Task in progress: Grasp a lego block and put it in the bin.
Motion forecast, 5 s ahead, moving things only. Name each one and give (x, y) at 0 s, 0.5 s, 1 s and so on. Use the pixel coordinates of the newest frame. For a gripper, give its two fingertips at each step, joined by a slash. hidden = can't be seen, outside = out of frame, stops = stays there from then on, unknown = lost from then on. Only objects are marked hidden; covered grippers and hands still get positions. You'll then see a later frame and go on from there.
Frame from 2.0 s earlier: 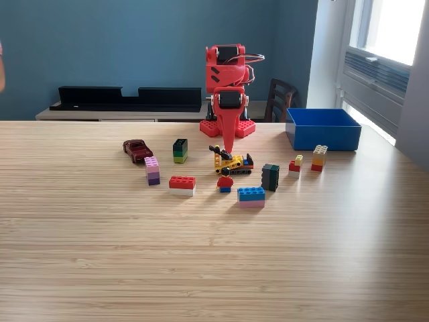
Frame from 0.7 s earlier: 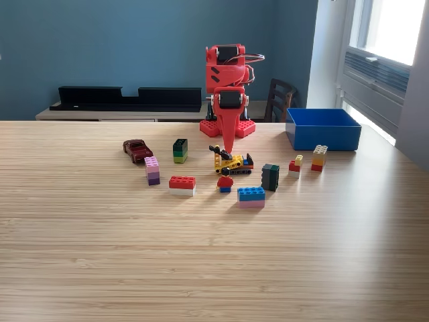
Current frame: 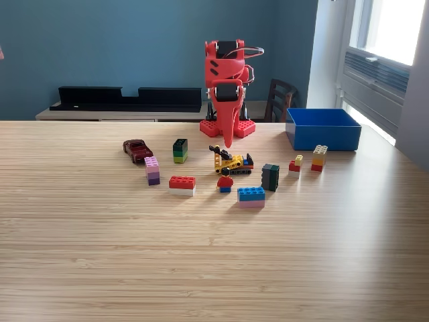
pink and purple lego stack: (152, 170) (152, 170) (152, 170) (152, 170) (152, 170) (152, 170) (152, 170) (155, 170) (158, 163) (191, 135) (273, 92)
gripper: (228, 150)/(228, 150) (230, 103)/(230, 100) (233, 82)/(233, 77) (186, 96)/(170, 89) (159, 128)/(122, 123) (164, 155)/(133, 154) (167, 171)/(140, 173) (162, 181)/(151, 181) (162, 180)/(155, 180) (154, 133)/(148, 133) (266, 96)/(266, 97)

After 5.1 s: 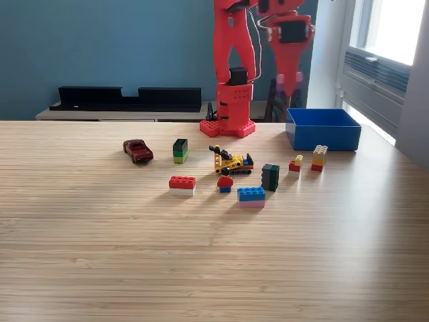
pink and purple lego stack: (289, 84) (310, 95) (306, 119) (302, 126) stops
gripper: (285, 96)/(286, 97) (310, 94)/(315, 96) (306, 98)/(322, 102) (314, 101)/(320, 102) (280, 111)/(280, 111) (238, 112)/(238, 112) (218, 115)/(218, 115) (229, 119)/(229, 119) (240, 141)/(244, 150) (232, 149)/(235, 162) (231, 163)/(234, 173)

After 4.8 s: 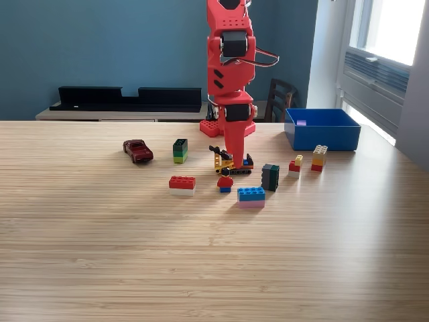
yellow lego excavator: (232, 162) (232, 161) (231, 158) (263, 122) (290, 93) (301, 93) (311, 94) (314, 102) (317, 119) (318, 127) (318, 127)
gripper: (231, 159)/(234, 169) (230, 167)/(234, 176) (231, 163)/(233, 168) (234, 106)/(236, 107) (296, 95)/(303, 96) (311, 91)/(320, 93) (303, 95)/(312, 97) (315, 99)/(324, 100) (311, 115)/(321, 119) (325, 104)/(330, 105) (274, 119)/(274, 119)

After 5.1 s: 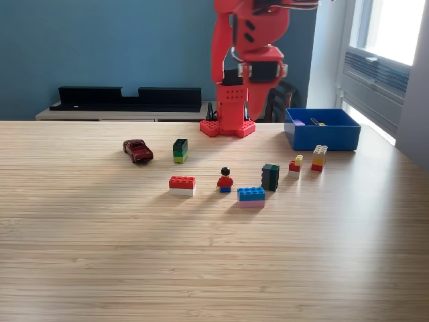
green striped lego stack: (180, 151) (180, 151) (180, 151) (180, 151) (180, 151) (180, 151) (181, 151) (184, 152) (189, 155) stops
gripper: (255, 121)/(255, 121) (215, 124)/(215, 124) (207, 134)/(207, 134) (179, 138)/(179, 138) (169, 139)/(157, 142) (170, 121)/(151, 122) (175, 135)/(155, 135) (188, 142)/(162, 146) (191, 142)/(166, 147) (201, 149)/(174, 157) (200, 156)/(180, 162)

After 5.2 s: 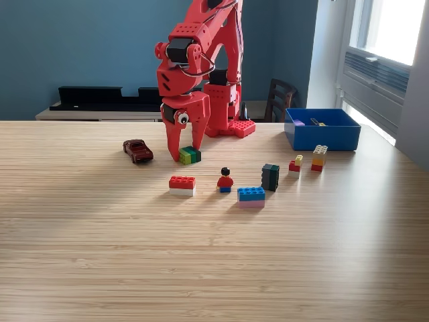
green striped lego stack: (189, 155) (194, 146) (251, 123) (292, 104) (324, 90) hidden hidden hidden hidden hidden hidden
gripper: (195, 158)/(183, 162) (197, 149)/(186, 153) (245, 124)/(242, 131) (310, 101)/(321, 104) (314, 96)/(329, 99) (316, 96)/(329, 99) (285, 104)/(285, 104) (227, 113)/(227, 113) (224, 122)/(224, 122) (220, 130)/(220, 130) (213, 139)/(210, 143)

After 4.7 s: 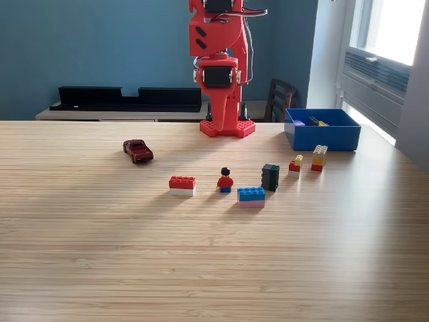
red and blue lego minifigure: (225, 180) (225, 180) (225, 180) (225, 180) (225, 180) (225, 178) (224, 171) (260, 129) (302, 89) (310, 89) hidden
gripper: (220, 133)/(220, 133) (212, 142)/(207, 146) (222, 163)/(219, 170) (228, 175)/(226, 184) (228, 181)/(227, 187) (228, 183)/(227, 188) (226, 181)/(226, 182) (248, 146)/(248, 148) (313, 85)/(315, 85) (309, 91)/(311, 91) (310, 93)/(332, 95)

